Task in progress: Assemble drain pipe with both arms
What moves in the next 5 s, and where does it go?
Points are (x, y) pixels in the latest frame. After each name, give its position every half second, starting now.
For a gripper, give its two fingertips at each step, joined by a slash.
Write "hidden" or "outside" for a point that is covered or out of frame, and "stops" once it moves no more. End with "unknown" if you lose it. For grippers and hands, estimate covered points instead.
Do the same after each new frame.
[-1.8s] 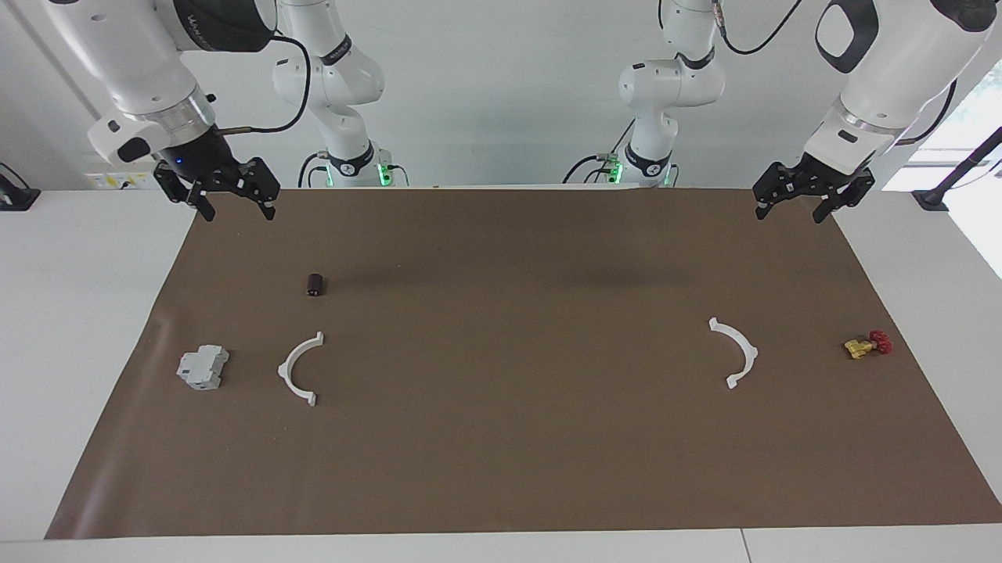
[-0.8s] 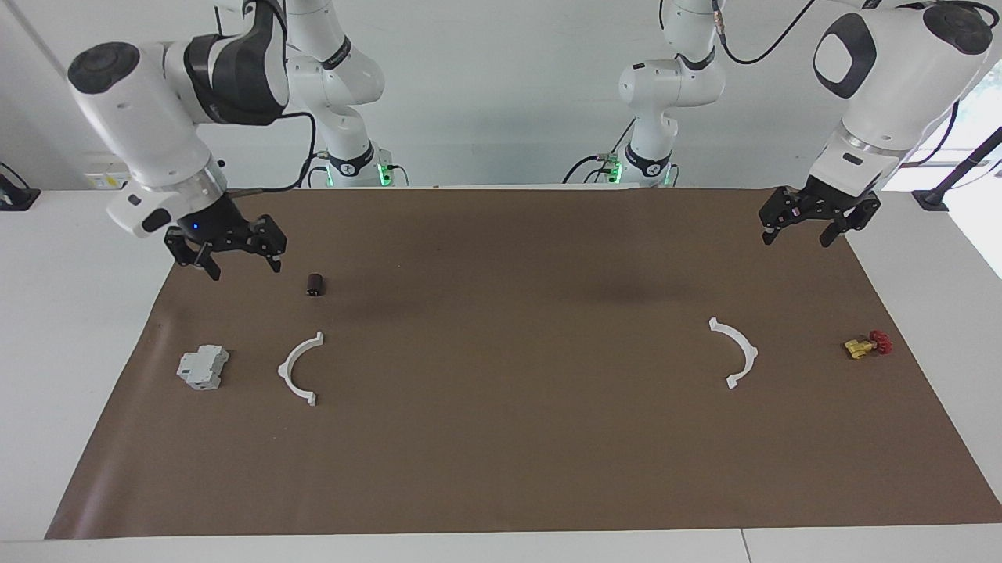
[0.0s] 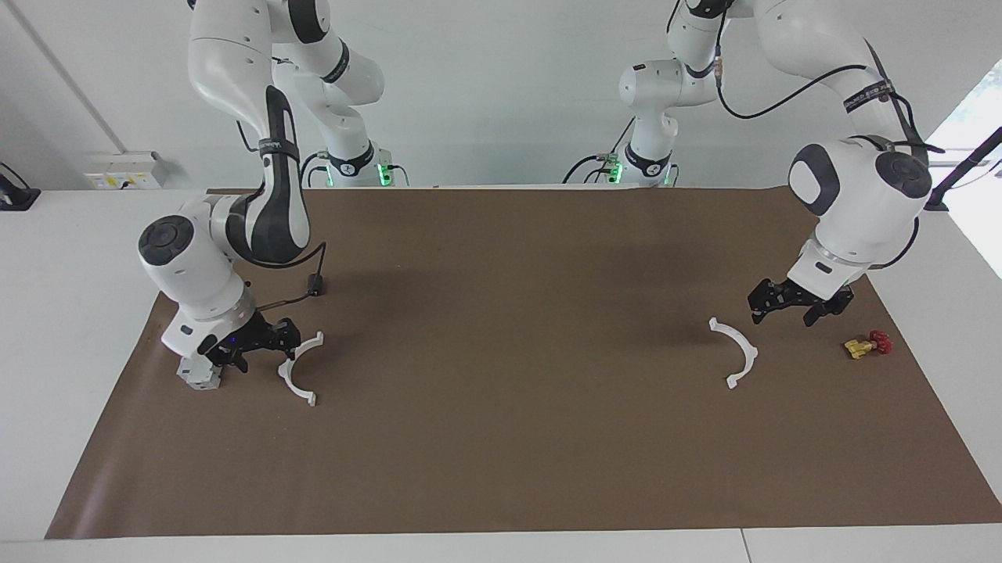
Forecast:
white half-ring pipe clamp: (299, 368) (299, 368) (299, 368) (298, 366) (303, 360) (370, 341) (459, 330) (498, 336) (512, 341) stops
white half-ring pipe clamp: (736, 352) (736, 352) (736, 352) (736, 352) (736, 352) (738, 351) (743, 343) (718, 335) (667, 335) (623, 335) (589, 341)
robot's left gripper: (760, 321)/(808, 322) (748, 346)/(792, 348) (740, 358)/(783, 358) (736, 354)/(778, 354) (737, 353)/(774, 352) (749, 355)/(759, 354) (764, 344)/(774, 344) (738, 337)/(748, 337) (681, 336)/(691, 335) (636, 333)/(645, 331) (602, 340)/(611, 338)
robot's right gripper: (246, 368)/(290, 357) (261, 368)/(292, 360) (265, 375)/(293, 369) (273, 375)/(289, 371) (277, 373)/(287, 371) (341, 349)/(351, 347) (450, 329)/(460, 328) (483, 339)/(492, 338) (490, 346)/(499, 345) (500, 346)/(510, 345) (476, 344)/(518, 342)

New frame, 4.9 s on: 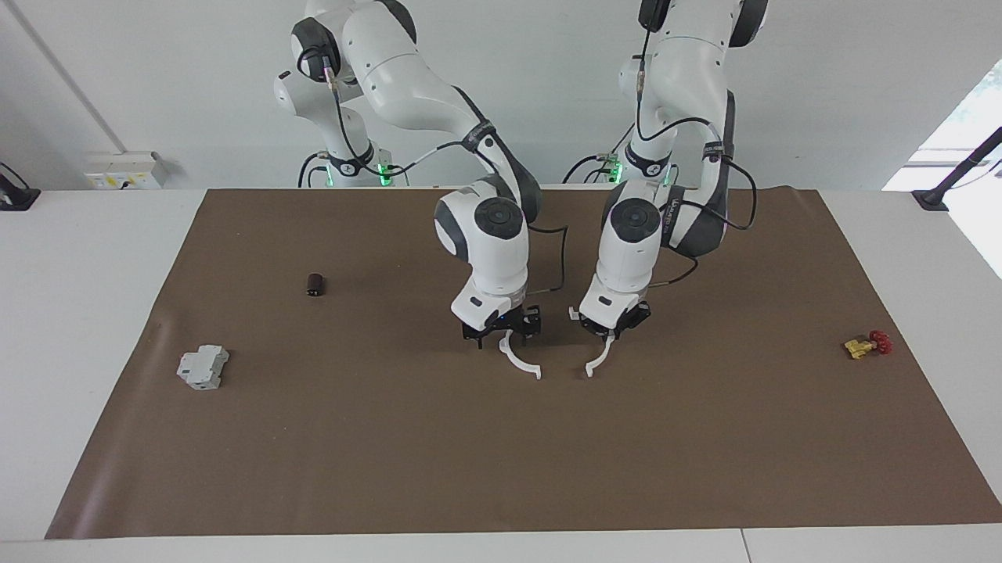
white half-ring pipe clamp: (593, 341) (574, 340) (562, 339) (554, 341) stops
robot's left gripper: (607, 339)/(616, 337) (585, 340)/(594, 338) (572, 338)/(581, 337) (565, 339)/(574, 338) (563, 344)/(572, 343) (562, 346)/(571, 345) (561, 344)/(570, 344) (560, 343)/(569, 342) (545, 342)/(583, 339) (592, 340)/(635, 331) (686, 324)/(731, 314)
robot's right gripper: (483, 346)/(520, 344) (354, 303)/(407, 304) (244, 227)/(302, 228) (230, 198)/(287, 198) (230, 201)/(287, 201) stops

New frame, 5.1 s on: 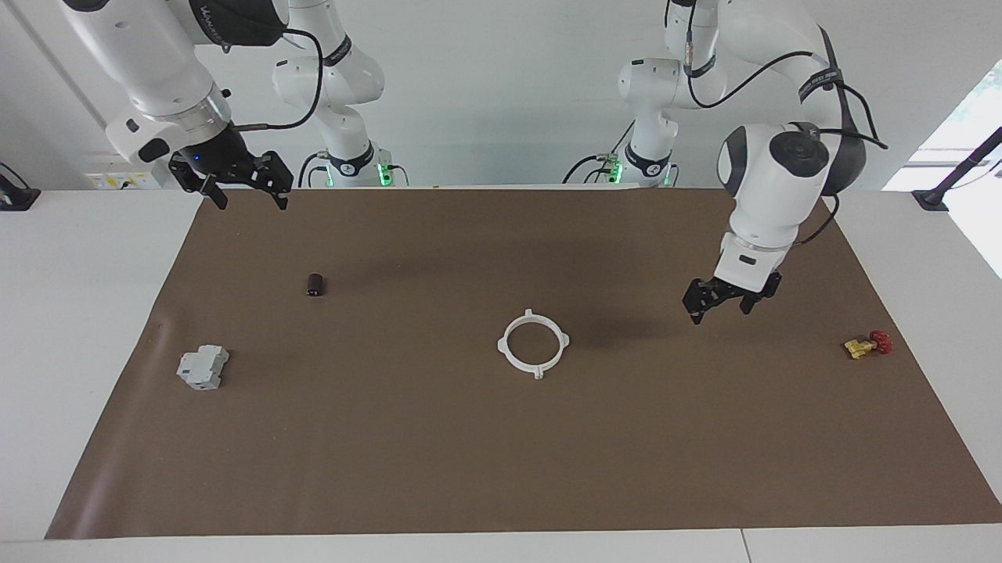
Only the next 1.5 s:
robot's left gripper: (699, 321)/(745, 311) (784, 285)/(830, 276) (815, 241)/(866, 234) (802, 231)/(852, 226)

